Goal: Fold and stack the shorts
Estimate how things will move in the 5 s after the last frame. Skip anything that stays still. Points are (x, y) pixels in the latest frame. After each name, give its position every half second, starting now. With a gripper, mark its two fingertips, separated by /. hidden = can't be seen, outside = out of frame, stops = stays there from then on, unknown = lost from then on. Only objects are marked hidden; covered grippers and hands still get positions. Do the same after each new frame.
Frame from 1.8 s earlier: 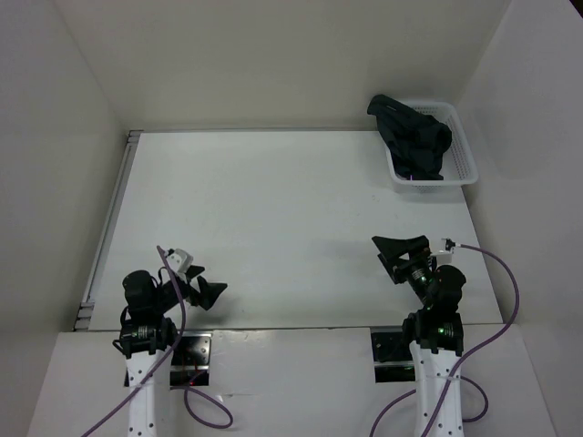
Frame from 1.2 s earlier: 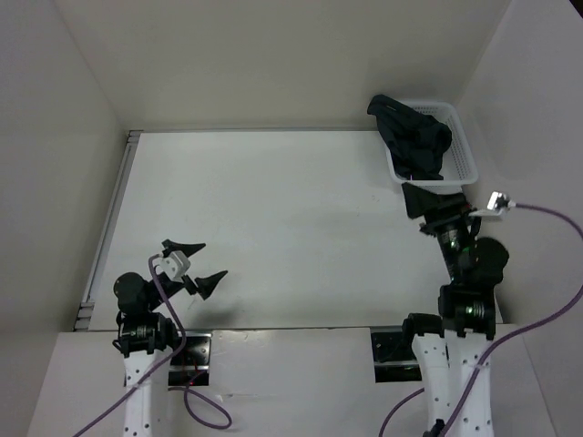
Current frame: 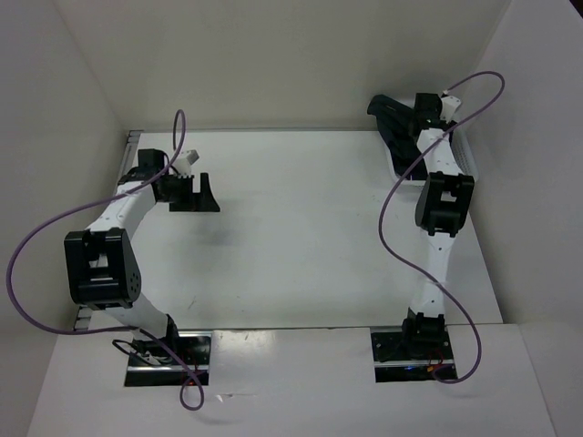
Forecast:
dark shorts: (413, 137) (419, 129) (368, 122) (293, 160) (272, 206) (273, 206) (274, 207) (272, 205) (281, 192) stops
robot's left gripper: (197, 209)/(219, 209) (195, 205)/(217, 205) (177, 165)/(204, 171) (164, 163)/(194, 168) (172, 188)/(200, 191) (183, 228)/(209, 231) (192, 234)/(213, 237) (205, 236)/(205, 236) (197, 229)/(221, 234) (208, 224)/(232, 230) (220, 217)/(220, 217)
robot's right gripper: (423, 137)/(439, 146) (439, 125)/(439, 125) (375, 3)/(375, 3) (288, 78)/(288, 78) (332, 154)/(362, 157) (254, 170)/(278, 164) (272, 179)/(275, 179) (278, 170)/(278, 170) (289, 124)/(289, 124) (292, 131)/(292, 131) (303, 121)/(303, 121)

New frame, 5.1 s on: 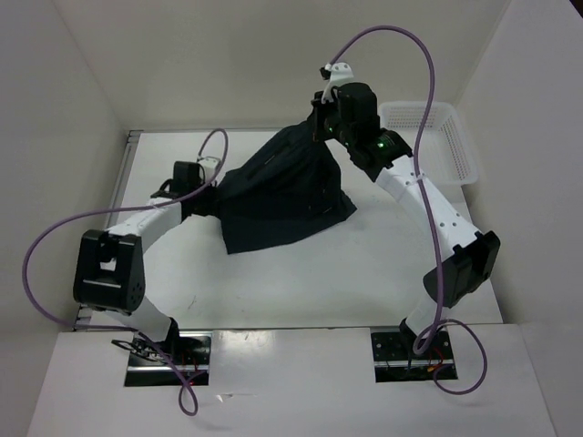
dark shorts: (284, 191) (266, 191) (277, 228) (262, 219) (261, 218) (261, 218) (263, 211) (264, 208) (264, 213) stops
robot's left gripper: (211, 207)/(211, 207) (183, 205)/(183, 205) (208, 202)/(208, 202) (192, 190)/(219, 196) (185, 248)/(208, 251) (202, 248)/(202, 248) (198, 237)/(198, 237) (198, 232)/(198, 232) (201, 239)/(201, 239) stops
robot's right gripper: (309, 118)/(309, 118) (322, 131)/(322, 131) (313, 132)/(313, 132) (323, 155)/(351, 157) (293, 203)/(318, 201) (287, 220)/(308, 218) (315, 225)/(315, 225) (304, 199)/(328, 201) (305, 212)/(323, 213) (313, 215)/(324, 215) (311, 224)/(321, 224)

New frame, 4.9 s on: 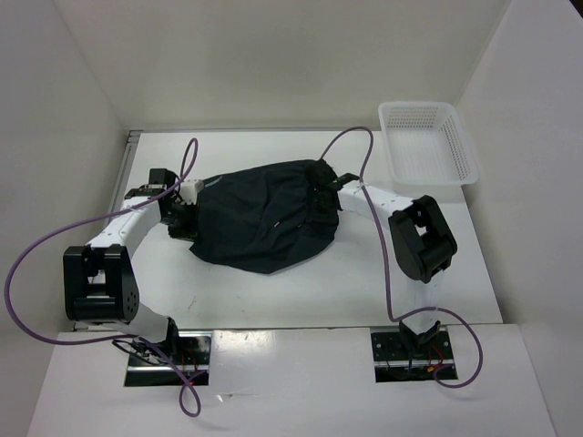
dark shorts: (265, 217) (263, 209) (255, 158) (268, 186) (271, 215) (270, 225) (271, 226) (267, 224) (265, 227) stops
robot's left gripper: (201, 241)/(201, 241) (201, 241)/(201, 241) (177, 142)/(177, 142) (174, 187)/(174, 187) (184, 267)/(184, 267) (170, 253)/(184, 251) (189, 222)/(202, 222) (199, 211)/(199, 211) (181, 224)/(194, 224) (204, 171)/(219, 173) (220, 163)/(235, 165)
robot's right gripper: (311, 223)/(322, 223) (317, 230)/(317, 230) (322, 117)/(322, 117) (344, 178)/(344, 178) (338, 245)/(338, 245) (336, 235)/(358, 237) (323, 265)/(340, 268) (337, 272)/(337, 272) (338, 272)/(355, 278) (335, 209)/(352, 215) (349, 190)/(365, 195)

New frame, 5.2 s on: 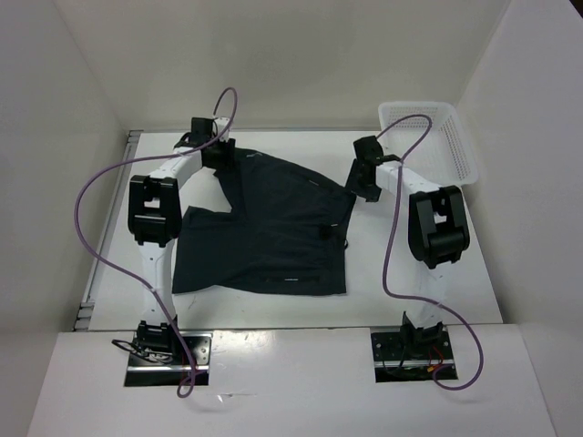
dark shorts: (265, 229) (265, 229) (264, 229) (262, 227) (263, 225) (261, 227) (261, 227) (261, 225) (268, 213) (266, 230) (271, 240)
robot's left gripper: (222, 165)/(235, 167) (226, 174)/(230, 174) (223, 170)/(223, 170) (185, 198)/(196, 199) (199, 147)/(216, 148) (214, 149)/(234, 152) (212, 147)/(227, 149) (223, 149)/(223, 149) (185, 111)/(185, 111) (190, 236)/(190, 236) (200, 271)/(202, 271)
robot's right gripper: (351, 194)/(367, 199) (348, 193)/(363, 198) (347, 197)/(347, 197) (348, 196)/(348, 196) (344, 187)/(344, 187) (338, 188)/(338, 188) (338, 190)/(338, 190) (338, 185)/(338, 185) (343, 155)/(343, 155) (350, 211)/(350, 211) (358, 225)/(361, 225)

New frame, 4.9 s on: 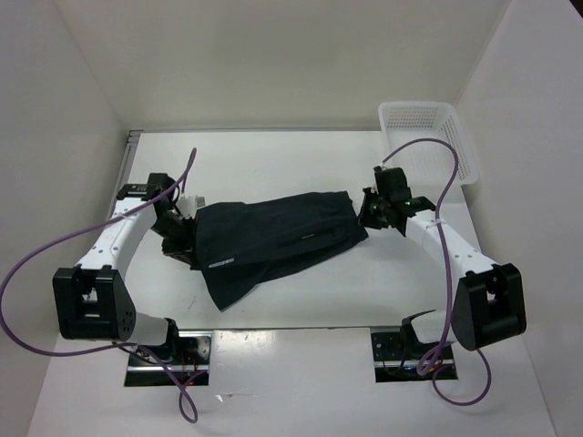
dark shorts: (271, 239) (271, 242) (269, 242) (266, 215) (262, 189) (262, 189) (262, 189) (263, 190) (266, 193) (272, 197) (272, 197)
robot's left gripper: (197, 265)/(197, 265) (203, 282)/(210, 283) (208, 261)/(215, 263) (206, 223)/(212, 224) (189, 183)/(205, 185) (184, 217)/(198, 217) (190, 215)/(202, 214) (200, 217)/(200, 217) (181, 218)/(181, 218) (180, 221)/(184, 220) (187, 221)/(196, 219)
robot's right gripper: (357, 222)/(357, 222) (364, 217)/(382, 223) (327, 221)/(327, 221) (319, 213)/(319, 213) (311, 186)/(319, 188) (330, 213)/(338, 216) (343, 222)/(351, 225) (335, 226)/(345, 230) (357, 224)/(357, 224) (355, 221)/(373, 231) (353, 207)/(368, 216)

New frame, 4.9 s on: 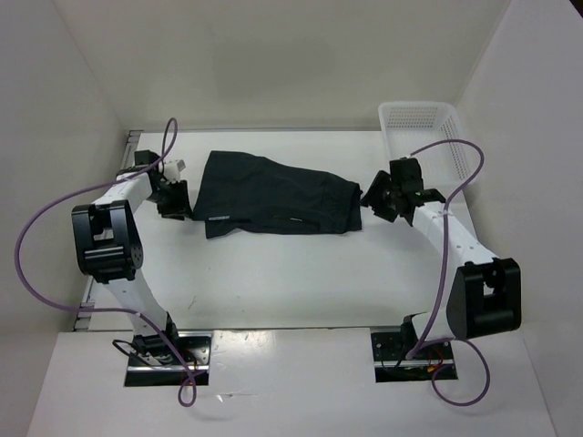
dark shorts: (272, 197) (272, 197) (270, 194) (270, 194) (272, 196) (272, 196) (273, 196) (281, 202) (285, 205) stops
robot's left gripper: (185, 218)/(193, 217) (190, 221)/(199, 219) (196, 219)/(196, 219) (196, 203)/(196, 203) (203, 215)/(203, 215) (203, 217)/(203, 217) (202, 209)/(202, 209) (203, 217)/(203, 217) (205, 252)/(214, 249) (202, 237)/(217, 234) (206, 250)/(226, 254)
robot's right gripper: (360, 203)/(374, 212) (332, 228)/(345, 235) (335, 222)/(335, 222) (334, 205)/(334, 205) (335, 205)/(345, 210) (331, 216)/(340, 220) (339, 196)/(339, 196) (357, 207)/(357, 207) (352, 221)/(373, 234) (354, 215)/(373, 232) (353, 216)/(370, 231)

